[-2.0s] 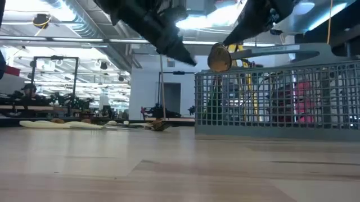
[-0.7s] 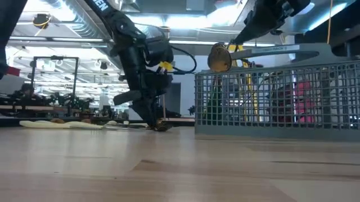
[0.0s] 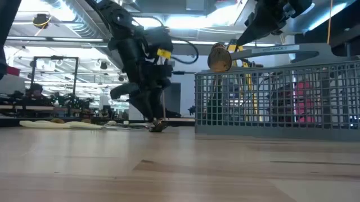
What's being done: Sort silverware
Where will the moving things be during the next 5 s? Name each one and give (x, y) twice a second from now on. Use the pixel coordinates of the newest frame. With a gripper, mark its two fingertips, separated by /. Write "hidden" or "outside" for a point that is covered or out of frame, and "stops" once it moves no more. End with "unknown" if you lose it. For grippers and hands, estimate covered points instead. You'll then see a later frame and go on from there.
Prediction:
black fork: (153, 126) (152, 126) (158, 111) (164, 89) (173, 55) (182, 21) (176, 11) (177, 10) (186, 10) (199, 9) (217, 5)
left gripper: (152, 123)/(160, 122) (146, 126)/(153, 125) (154, 113)/(159, 111) (164, 89)/(167, 88) (174, 52)/(177, 50) (185, 14)/(187, 12) (178, 5)/(181, 3) (179, 6)/(182, 3) (187, 4)/(190, 2) (195, 3)/(197, 1) outside
right gripper: (235, 44)/(238, 46) (235, 44)/(238, 46) (242, 32)/(246, 34) (247, 25)/(250, 26) outside outside outside outside outside outside outside

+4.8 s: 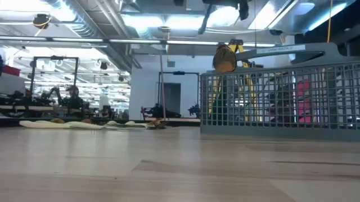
black fork: (210, 6) (227, 4) (231, 8) (230, 12) (231, 11) (233, 8) (256, 11) (289, 18) (288, 43) (282, 68) (279, 81)
left gripper: outside outside outside (235, 8)/(237, 4) (236, 5)/(238, 2) outside outside outside (292, 11)/(290, 8) (273, 5)/(269, 3) (220, 27)/(216, 24)

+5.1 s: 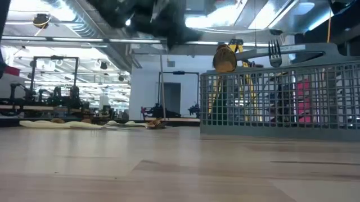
black fork: (135, 126) (135, 126) (135, 126) (135, 126) (142, 119) (149, 111) (155, 109) (159, 122) (159, 126) stops
left gripper: (201, 37)/(198, 34) (170, 98)/(172, 95) (140, 118)/(143, 117) (136, 128)/(138, 126) (142, 120)/(144, 118) (148, 112)/(150, 111) (154, 105)/(156, 104) (161, 106)/(164, 105) (167, 117)/(169, 115) (169, 128)/(171, 126) (168, 128)/(170, 127)
right gripper: outside (292, 10)/(296, 13) (290, 15)/(294, 17) (292, 17)/(295, 20) (291, 16)/(295, 19) (291, 15)/(294, 18) (290, 14)/(294, 17) stops

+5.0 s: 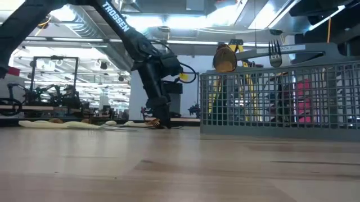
black fork: (159, 127) (159, 127) (165, 99) (176, 59) hidden (287, 12) (288, 38) (285, 52) (294, 81) (312, 84) (316, 84)
left gripper: (168, 128)/(170, 127) (164, 128)/(166, 127) (170, 100)/(172, 99) (186, 56)/(188, 54) outside outside (288, 20)/(292, 17) (285, 26)/(295, 24) (279, 28)/(304, 25) (275, 30)/(297, 30) (276, 46)/(300, 46)
right gripper: (290, 12)/(294, 15) (290, 12)/(294, 15) (304, 6)/(308, 9) outside outside outside outside outside outside outside outside

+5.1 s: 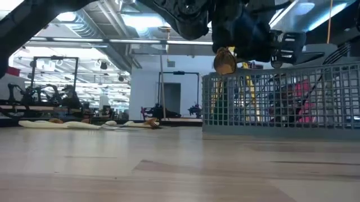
black fork: (280, 82) (284, 82) (299, 85) (314, 87) stops
black fork: (123, 127) (123, 127) (123, 127) (123, 127) (123, 127) (123, 127) (123, 127) (123, 127) (122, 127) (118, 125) (114, 124)
cream-handled knife: (96, 126) (96, 126) (96, 126) (96, 126) (96, 126) (96, 126) (96, 126) (96, 126) (95, 126) (91, 127) (86, 127)
left gripper: (277, 49)/(301, 49) (287, 53)/(298, 52) (297, 50)/(307, 47) (307, 48)/(315, 43) (264, 39)/(274, 33) (196, 46)/(203, 38) (148, 78)/(157, 65) (122, 109)/(125, 106) (112, 126)/(115, 124) (112, 126)/(117, 124) (113, 126)/(118, 125)

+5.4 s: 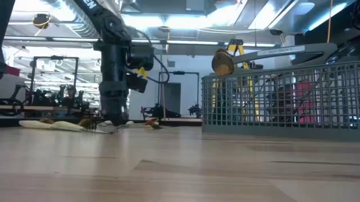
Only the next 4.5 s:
black fork: (111, 123) (114, 115) (127, 97) (142, 77) (158, 56) (161, 52) stops
cream-handled knife: (82, 128) (74, 129) stops
left gripper: (114, 126)/(119, 125) (120, 117)/(131, 118) (126, 98)/(137, 99) (132, 77)/(142, 76) (138, 56)/(146, 54) (139, 52)/(147, 49) (138, 51)/(146, 48) (138, 50)/(146, 47) (136, 50)/(152, 48) (132, 50)/(159, 48)
right gripper: outside outside outside outside outside outside (169, 45)/(170, 28) (166, 62)/(171, 44) (166, 64)/(171, 50) (167, 62)/(171, 52)

